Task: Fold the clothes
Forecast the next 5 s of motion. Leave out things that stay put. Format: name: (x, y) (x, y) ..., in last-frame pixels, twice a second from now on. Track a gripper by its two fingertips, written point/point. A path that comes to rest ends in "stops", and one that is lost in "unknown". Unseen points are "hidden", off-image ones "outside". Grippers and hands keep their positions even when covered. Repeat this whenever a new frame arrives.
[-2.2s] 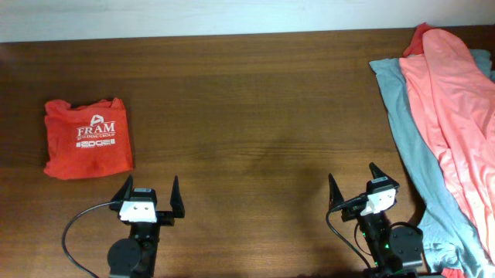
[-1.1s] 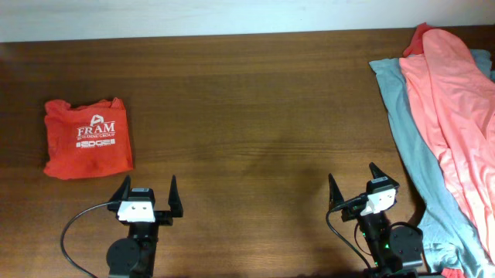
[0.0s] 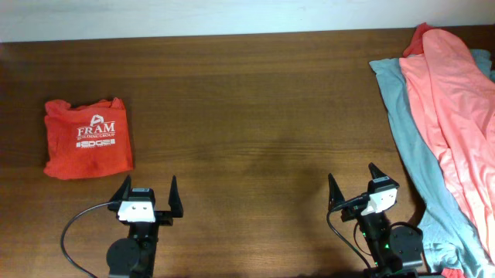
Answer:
pink printed T-shirt: (459, 124) (459, 124) (459, 124) (459, 124) (459, 122) (459, 121) (459, 121) (459, 122) (458, 122) (453, 120) (417, 123)
robot's left gripper: (130, 177)/(172, 178) (122, 169)/(167, 171) (130, 149)/(175, 153) (133, 145)/(177, 150) (135, 144)/(179, 149) (138, 134)/(181, 139) (138, 134)/(181, 139) (139, 134)/(182, 139) stops
robot's right gripper: (331, 175)/(369, 165) (346, 170)/(388, 165) (349, 136)/(392, 131) outside outside outside outside outside outside outside (331, 123)/(332, 123)

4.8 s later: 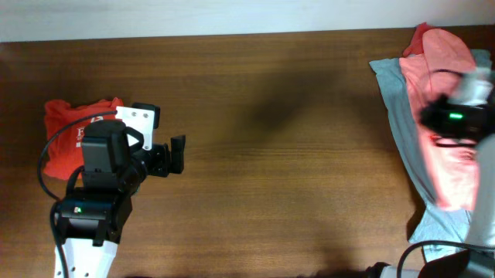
pink printed T-shirt: (450, 120) (379, 128) (355, 137) (353, 138) (352, 136) (344, 134) (305, 125) (266, 117) (266, 117) (236, 124) (230, 129)
robot's left gripper: (142, 132)/(184, 138) (142, 135)/(185, 141) (172, 138)/(209, 148) (228, 172)/(260, 169) (253, 177)/(280, 173) (232, 159)/(233, 159) (142, 130)/(168, 109) (188, 146)/(219, 140) (198, 145)/(200, 145) (127, 173)/(127, 173) (120, 174)/(120, 174)
robot's right gripper: (409, 113)/(410, 113) (256, 164)/(261, 162) (299, 125)/(328, 121) (345, 129)/(376, 128) (345, 129)/(376, 128) (346, 130)/(376, 129) (346, 131)/(376, 130) (346, 131)/(377, 130) (346, 131)/(377, 130) (347, 131)/(377, 130) (336, 127)/(361, 126)

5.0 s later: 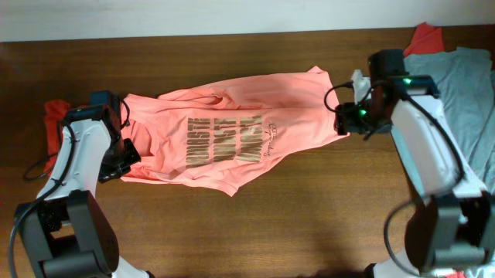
pink printed T-shirt: (230, 129) (230, 129) (232, 146) (227, 138) (226, 135) (226, 135) (226, 135) (236, 136) (254, 138) (265, 128) (267, 102)
robot's left gripper: (120, 174)/(120, 174) (120, 174)/(120, 174) (120, 174)/(120, 174) (121, 174)/(121, 174) (121, 174)/(121, 174) (121, 174)/(121, 174) (121, 174)/(121, 174) (120, 174)/(120, 174) (100, 145)/(100, 145) (86, 127)/(86, 127) (127, 43)/(127, 43)
robot's right gripper: (336, 127)/(361, 126) (309, 127)/(338, 127) (320, 153)/(320, 153) (330, 115)/(354, 116) (334, 112)/(347, 111) (322, 117)/(338, 115) (319, 112)/(334, 111) (332, 122)/(332, 122) (401, 84)/(402, 84) (461, 88)/(461, 88) (394, 37)/(394, 37)

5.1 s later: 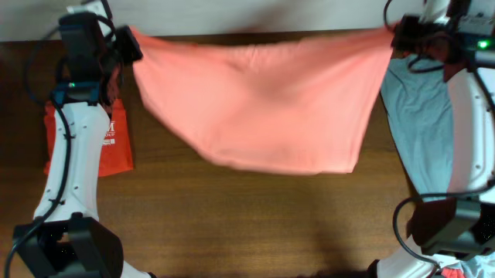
pink printed T-shirt: (268, 98) (274, 53) (271, 119) (271, 126) stops
robot's left gripper: (124, 29)/(124, 29) (126, 73)/(126, 73) (136, 147)/(136, 147) (144, 191)/(144, 191) (150, 172)/(150, 172) (150, 169)/(150, 169) (147, 168)/(150, 167) (135, 148)/(146, 144) (137, 160)/(143, 158) (146, 152)/(146, 152) (154, 159)/(154, 158)
robot's right gripper: (400, 24)/(400, 24) (420, 70)/(420, 70) (391, 165)/(391, 165) (402, 182)/(402, 182) (380, 145)/(380, 145) (378, 115)/(378, 115) (363, 122)/(378, 123) (363, 138)/(376, 140) (359, 145)/(372, 146) stops

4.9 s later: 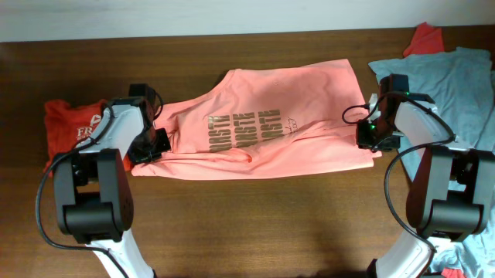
pink printed T-shirt: (268, 127) (268, 127) (268, 140) (266, 147) (268, 153) (271, 158) stops
robot's left gripper: (155, 158)/(155, 158) (148, 166)/(156, 164) (147, 177)/(156, 175) (142, 193)/(150, 190) (137, 173)/(147, 169) (159, 124)/(182, 123) (176, 105)/(198, 107) (176, 108)/(198, 110) (175, 110)/(198, 112) (178, 128)/(200, 129) (182, 133)/(202, 134)
robot's right gripper: (359, 145)/(370, 147) (355, 156)/(369, 158) (355, 181)/(368, 185) (356, 183)/(369, 188) (367, 188)/(380, 199) (386, 153)/(410, 166) (357, 120)/(388, 124) (347, 71)/(374, 74) (347, 89)/(358, 91) (352, 85)/(357, 86) (355, 76)/(364, 78)

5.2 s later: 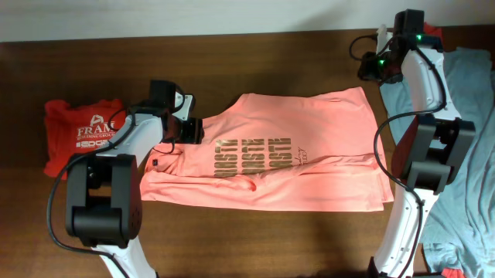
pink printed T-shirt: (271, 158) (271, 158) (271, 158) (271, 158) (271, 158) (271, 158) (271, 160) (270, 162) (269, 165) (268, 168) (268, 170)
robot's left gripper: (182, 133)/(202, 134) (182, 133)/(202, 134) (182, 133)/(202, 134) (192, 106)/(213, 107) (224, 95)/(242, 98) (244, 98)/(248, 98) (243, 102)/(243, 102) (236, 112)/(236, 112) (234, 140)/(234, 140) (226, 147)/(226, 147) (218, 161)/(229, 161)
robot's right gripper: (357, 74)/(371, 76) (353, 89)/(366, 91) (360, 95)/(360, 95) (366, 103)/(367, 103) (362, 104)/(362, 104) (362, 104)/(362, 104) (363, 106)/(363, 106) (381, 122)/(381, 122) (384, 128)/(384, 128) (383, 149)/(383, 149) (384, 151)/(384, 151)

